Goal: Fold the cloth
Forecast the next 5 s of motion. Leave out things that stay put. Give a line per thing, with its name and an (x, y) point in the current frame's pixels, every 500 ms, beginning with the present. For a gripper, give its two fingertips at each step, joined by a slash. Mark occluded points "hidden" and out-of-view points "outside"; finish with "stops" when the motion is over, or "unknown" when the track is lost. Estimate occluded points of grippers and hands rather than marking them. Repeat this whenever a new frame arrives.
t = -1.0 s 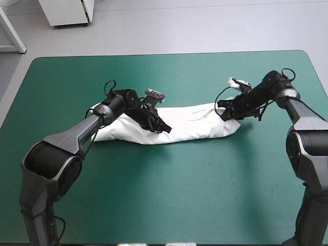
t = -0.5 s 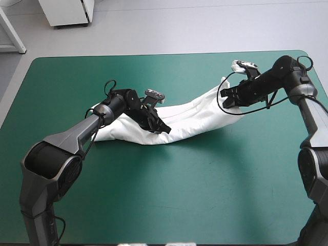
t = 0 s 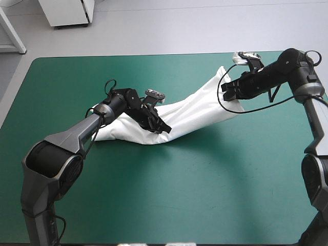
white cloth: (170, 115) (169, 115) (155, 115) (141, 120) (136, 121) (136, 122) (136, 122) (136, 122) (136, 122) (140, 122) (155, 120)
left gripper: (169, 132)/(171, 130) (159, 110)/(161, 107) (112, 85)/(114, 80) (97, 86)/(98, 81) (93, 95)/(93, 88) (82, 98)/(77, 84) (72, 102)/(61, 80) (81, 106)/(71, 83) stops
right gripper: (224, 99)/(223, 96) (221, 97)/(220, 93) (189, 92)/(188, 88) (148, 107)/(148, 104) (137, 108)/(135, 104) (165, 102)/(163, 95) (192, 96)/(190, 87) (188, 118)/(186, 107) (174, 120)/(175, 109) (171, 119)/(171, 109) (185, 119)/(182, 108)

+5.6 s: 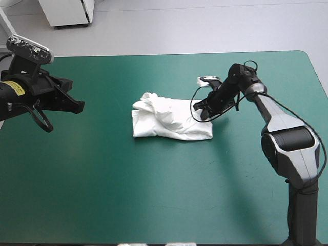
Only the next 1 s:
white cloth: (172, 118) (216, 121) (261, 123)
right gripper: (202, 119)/(195, 107) (247, 128)/(239, 113) (292, 137)/(284, 119)

